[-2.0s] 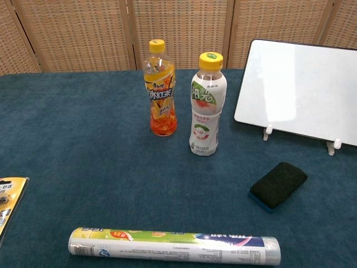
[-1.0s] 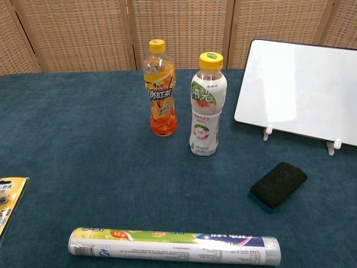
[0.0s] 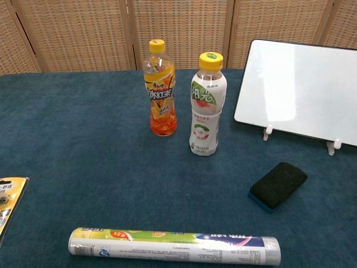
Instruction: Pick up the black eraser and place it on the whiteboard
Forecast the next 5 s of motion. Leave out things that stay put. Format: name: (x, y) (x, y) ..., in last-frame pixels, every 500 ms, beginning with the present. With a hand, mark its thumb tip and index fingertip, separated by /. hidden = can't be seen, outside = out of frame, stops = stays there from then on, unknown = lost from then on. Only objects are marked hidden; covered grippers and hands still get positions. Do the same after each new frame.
five-fingered robot hand: outside (356, 174)/(331, 113) (350, 179)/(301, 125) (332, 181)/(284, 133) (318, 190)/(270, 147) (305, 194)/(260, 156) (292, 191)/(252, 155) (288, 194)/(251, 159) (289, 199)/(253, 165) (288, 202)/(255, 171) (289, 207)/(266, 180)

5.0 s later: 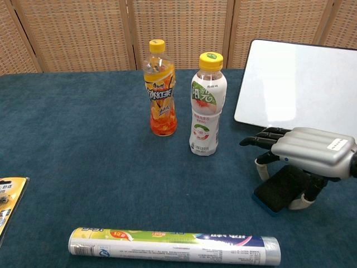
black eraser with blue base: (282, 190) (291, 184) (317, 143) (330, 105) (327, 94) (326, 84) (330, 80) (336, 73) (337, 73) (335, 78) (331, 83)
five-fingered robot hand: (289, 207)/(266, 180) (297, 200)/(276, 173) (322, 160)/(302, 133) (331, 122)/(321, 93) (324, 109)/(319, 81) (320, 98)/(319, 71) (323, 93)/(323, 68) (328, 87)/(329, 62) (328, 87)/(330, 62) (326, 91)/(328, 66) (323, 96)/(325, 72)

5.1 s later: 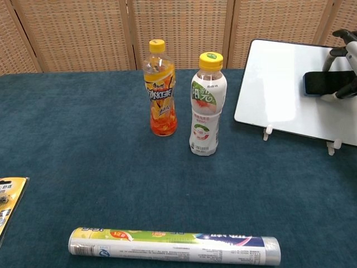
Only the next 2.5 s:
five-fingered robot hand: (322, 97)/(324, 73) (322, 99)/(325, 70) (327, 98)/(329, 49) (332, 99)/(339, 37) outside outside

